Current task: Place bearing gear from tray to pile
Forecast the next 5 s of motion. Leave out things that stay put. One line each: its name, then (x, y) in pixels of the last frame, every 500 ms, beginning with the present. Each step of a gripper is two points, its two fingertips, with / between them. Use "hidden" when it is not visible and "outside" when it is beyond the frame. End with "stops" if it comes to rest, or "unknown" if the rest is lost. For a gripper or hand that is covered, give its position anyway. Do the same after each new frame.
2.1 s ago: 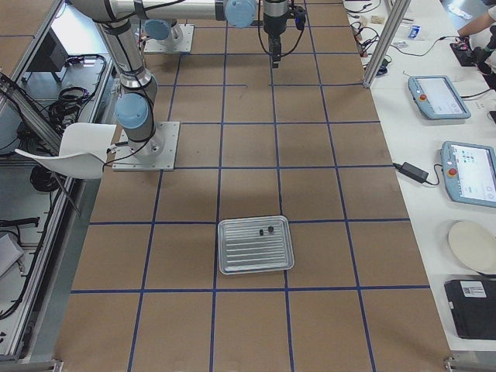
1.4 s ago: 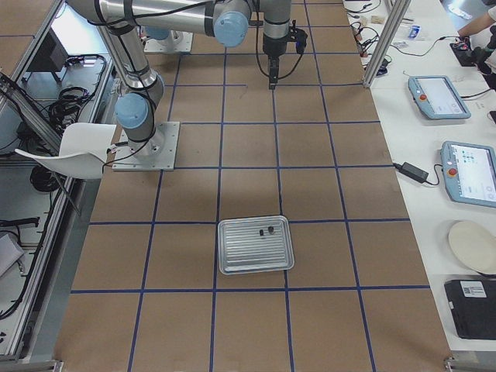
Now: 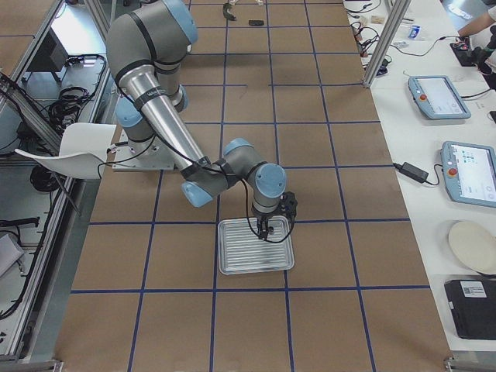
small black bearing gear: (261, 232) hidden hidden hidden hidden (264, 239) (273, 202) (284, 154) (286, 114) (269, 90) (260, 76)
robot's right gripper: (260, 212)/(261, 235) (257, 218)/(259, 241) (256, 224)/(258, 241) (257, 229)/(258, 239) (259, 229)/(260, 238) (259, 230)/(260, 236) (271, 212)/(273, 217) (293, 155)/(294, 159) (287, 105)/(287, 109) (267, 76)/(266, 79) (260, 72)/(259, 77)

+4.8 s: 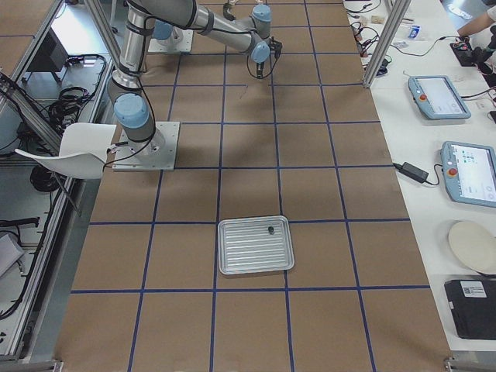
small black bearing gear: (260, 76) hidden hidden hidden (260, 74) (260, 75) (260, 77) (260, 77) (260, 76) (260, 74) (266, 48)
small black bearing gear: (270, 229) (270, 229) (270, 229) (270, 229) (270, 229) (270, 229) (270, 229) (272, 230) (273, 232) (274, 234) (280, 222)
robot's left gripper: outside outside outside/(259, 7) (265, 26)/(265, 37) (265, 53)/(264, 64) (263, 66)/(263, 76) (262, 72)/(261, 79) (260, 72)/(259, 78) (259, 73)/(259, 78) (260, 72)/(260, 74) (268, 42)/(268, 45)
robot's right gripper: (260, 75)/(260, 78) (264, 64)/(264, 74) (285, 87)/(287, 102) (294, 135)/(297, 153) (290, 188)/(294, 209) (280, 218)/(284, 240) (273, 219)/(276, 239) (271, 220)/(274, 238) (271, 223)/(273, 236) (269, 226)/(270, 232) (274, 217)/(275, 222)

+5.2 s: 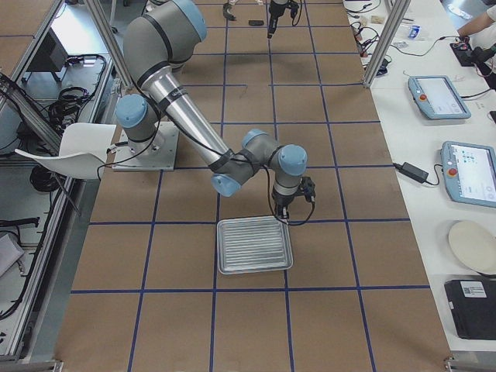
small black bearing gear: (282, 217) (280, 166) (278, 115) (274, 76) (267, 72) (261, 68) stops
robot's left gripper: (269, 29)/(269, 31) (261, 8)/(261, 11) (253, 10)/(253, 12) (253, 13)/(253, 15) (252, 13)/(252, 16) (257, 9)/(257, 15) (269, 15)/(269, 24) (267, 37)/(267, 47) (263, 53)/(262, 64) (260, 62)/(260, 72) (260, 66)/(260, 73)
robot's right gripper: (282, 201)/(284, 206) (297, 147)/(298, 152) (289, 97)/(288, 101) (269, 68)/(268, 71) (261, 65)/(260, 68) (276, 57)/(275, 69) (287, 61)/(288, 76) (270, 59)/(272, 74) (274, 53)/(276, 68) (275, 45)/(276, 61) (274, 46)/(275, 62)

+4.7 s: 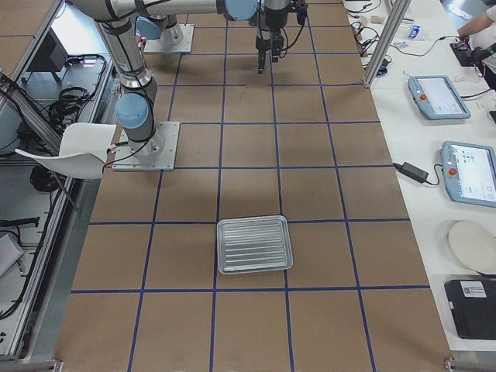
robot's left gripper: (260, 64)/(260, 73) (260, 66)/(260, 73) (259, 68)/(259, 71) (264, 59)/(264, 61) (272, 24)/(272, 26) (267, 5)/(267, 7) (257, 4)/(257, 6) (253, 9)/(252, 10) (247, 11)/(247, 13) stops

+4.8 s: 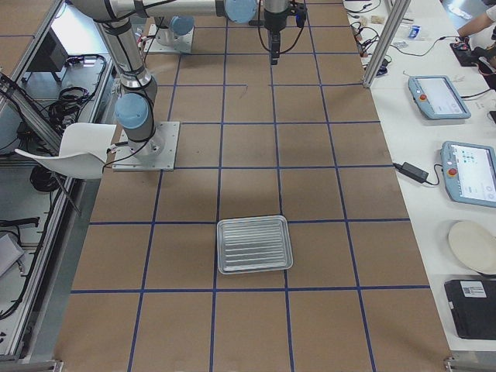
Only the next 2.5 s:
robot's left gripper: (246, 13)/(246, 14) (248, 7)/(247, 12) outside outside outside/(266, 0) outside/(263, 3)

